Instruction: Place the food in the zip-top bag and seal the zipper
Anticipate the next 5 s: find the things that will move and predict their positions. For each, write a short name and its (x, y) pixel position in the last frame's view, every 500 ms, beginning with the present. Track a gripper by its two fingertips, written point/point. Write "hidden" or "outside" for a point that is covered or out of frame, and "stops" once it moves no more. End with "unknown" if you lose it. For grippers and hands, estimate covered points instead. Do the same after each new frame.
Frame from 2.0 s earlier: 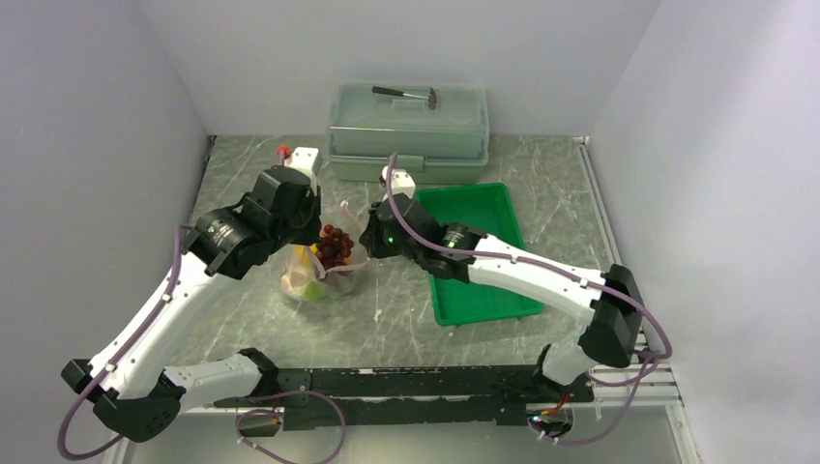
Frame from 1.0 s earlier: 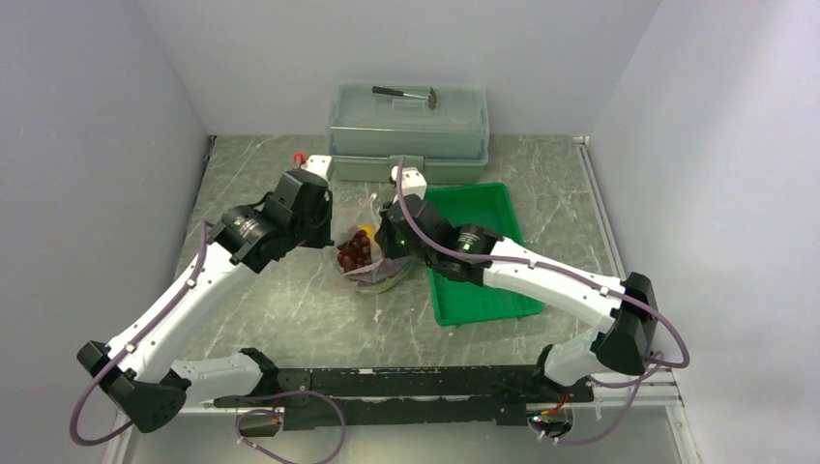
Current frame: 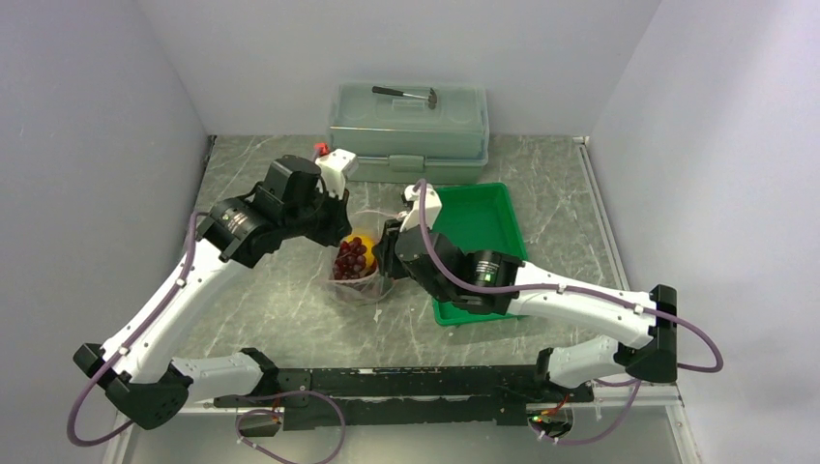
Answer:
clear zip-top bag of toy fruit: (363, 259) (369, 263) (367, 272) (365, 281) (363, 291) (362, 292) (360, 295) (360, 296) (353, 295) (360, 303) (365, 308)
robot's left gripper: (351, 230)/(351, 230) (357, 237)/(357, 237) (356, 243)/(356, 243) (355, 247)/(355, 247) (356, 249)/(356, 249) (356, 252)/(356, 252) (354, 255)/(354, 255) (354, 256)/(354, 256) (342, 245)/(354, 257) (338, 226)/(355, 252) (357, 236)/(370, 269)
robot's right gripper: (375, 248)/(386, 246) (417, 243)/(433, 234) (417, 262)/(432, 241) (409, 305)/(419, 270) (401, 297)/(413, 259) (391, 298)/(400, 263) (390, 293)/(395, 270) (390, 282)/(391, 280) (393, 278)/(393, 276) (385, 272)/(385, 270) (376, 270)/(377, 268)

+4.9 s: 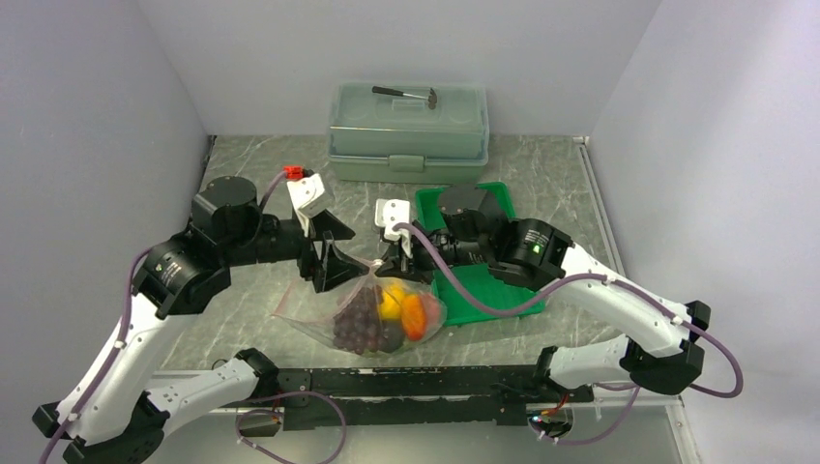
clear zip-top bag of toy fruit: (365, 309) (363, 303) (364, 305) (358, 299) (345, 306) stops
robot's left gripper: (355, 235)/(369, 268) (364, 246)/(372, 279) (363, 259)/(368, 278) (361, 271)/(361, 271) (355, 271)/(355, 271) (353, 270)/(353, 270) stops
robot's right gripper: (377, 270)/(377, 268) (374, 269)/(375, 267) (374, 266)/(374, 265) (374, 268)/(375, 266) (398, 286)/(400, 263) (391, 302)/(394, 270) (382, 301)/(383, 273) (381, 299)/(381, 299) (396, 305)/(396, 305) (398, 304)/(401, 266) (374, 288)/(375, 249)

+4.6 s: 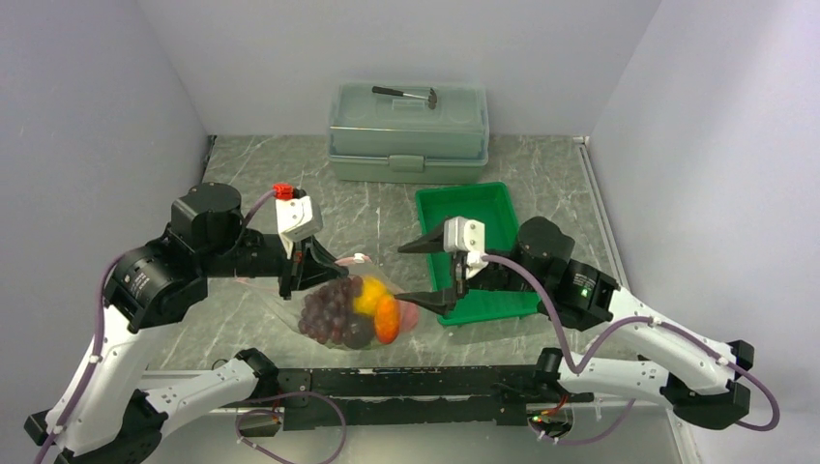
clear zip-top bag of toy fruit: (340, 304) (341, 306) (342, 307) (342, 306) (341, 305) (343, 306) (353, 308) (358, 314) (355, 320) stops
robot's left gripper: (348, 272)/(348, 272) (349, 272)/(349, 272) (351, 272)/(351, 272) (351, 272)/(351, 272) (351, 272)/(351, 272) (350, 273)/(350, 273) (348, 261)/(351, 279) (350, 245)/(355, 284) (359, 244)/(362, 279) (364, 253)/(365, 280) (364, 263)/(365, 278)
robot's right gripper: (394, 294)/(397, 251) (367, 283)/(368, 250) (357, 277)/(356, 263) (357, 276)/(356, 271) (354, 276)/(353, 271) (354, 275)/(354, 275) (359, 281)/(359, 281) (360, 287)/(360, 287) (356, 294)/(356, 294) stops

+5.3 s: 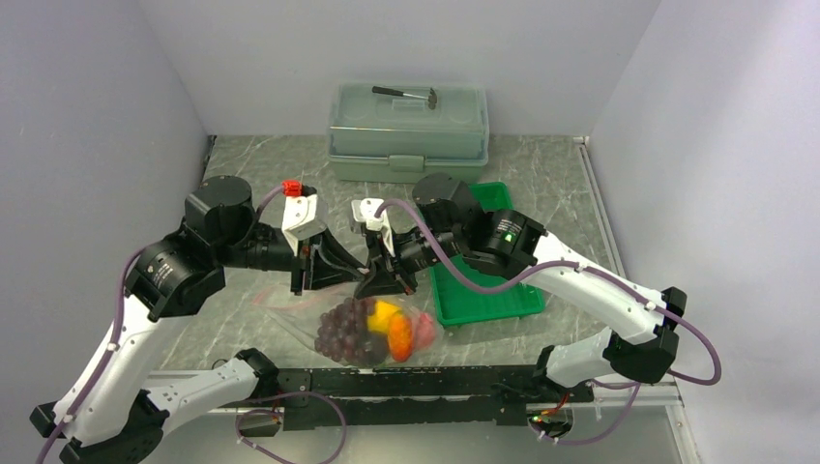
clear zip-top bag of toy fruit: (355, 320) (356, 318) (363, 314) (371, 304) (382, 295) (397, 285) (414, 268) (427, 252) (428, 249) (431, 237) (416, 249)
robot's left gripper: (365, 270)/(365, 275) (365, 272)/(365, 273) (366, 270)/(366, 271) (365, 268)/(365, 269) (358, 265)/(359, 266) (349, 258)/(349, 259) (343, 255)/(344, 256) (339, 256)/(340, 256) (336, 255)/(336, 256) (325, 246)/(337, 268) (314, 216)/(341, 255)
robot's right gripper: (355, 295)/(355, 295) (356, 292)/(356, 292) (365, 286)/(365, 286) (376, 273)/(376, 273) (385, 259)/(385, 259) (395, 247)/(395, 247) (422, 221)/(422, 221) (445, 200)/(445, 200) (453, 195)/(453, 195) (454, 188)/(454, 188) (429, 204)/(429, 204)

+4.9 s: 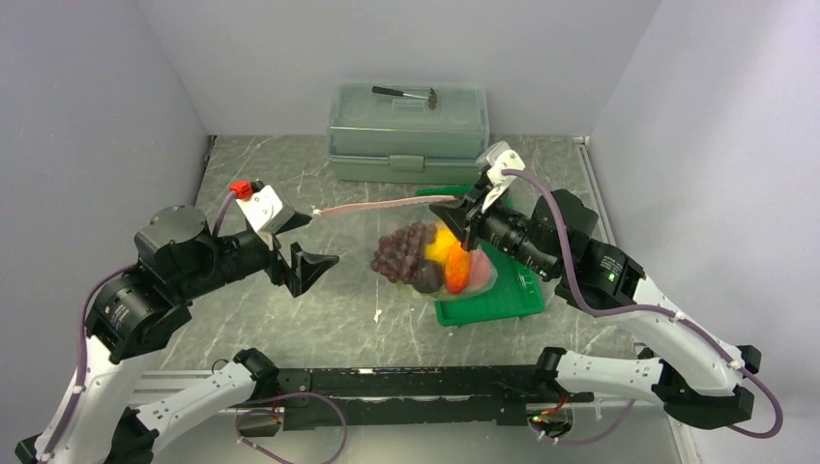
clear zip-top bag of toy fruit: (418, 247) (405, 263) (403, 269) (400, 273) (387, 265) (375, 256) (350, 243) (327, 227) (335, 233) (339, 254) (354, 276)
robot's left gripper: (313, 218)/(340, 256) (326, 208)/(353, 247) (352, 222)/(370, 263) (367, 238)/(379, 276) (375, 262)/(376, 266) (366, 251)/(366, 251) (334, 227)/(334, 227) (314, 202)/(314, 202) (338, 221)/(338, 221) (357, 256)/(367, 263) (372, 286)/(387, 297)
robot's right gripper: (431, 203)/(431, 203) (408, 226)/(408, 226) (397, 233)/(397, 233) (392, 237)/(392, 237) (393, 234)/(393, 234) (394, 233)/(405, 215) (415, 228)/(435, 201) (412, 237)/(432, 213) (425, 238)/(446, 213) (429, 244)/(451, 218) (429, 248)/(452, 221)

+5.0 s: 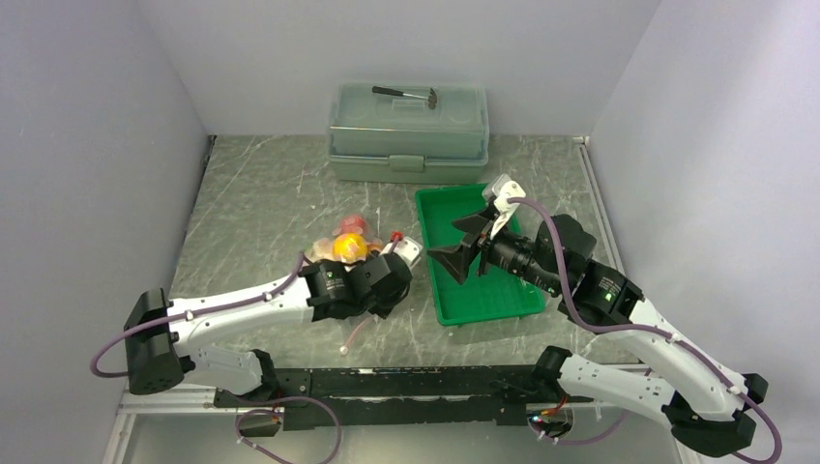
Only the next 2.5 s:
robot's left gripper: (374, 288)/(390, 299) (396, 297)/(415, 314) (375, 264)/(411, 292) (329, 228)/(368, 244) (285, 226)/(324, 227) (276, 239)/(314, 237)
robot's right gripper: (429, 248)/(452, 221) (441, 242)/(468, 217) (445, 243)/(476, 221) (448, 230)/(480, 213) (479, 214)/(511, 210) (486, 227)/(517, 224)

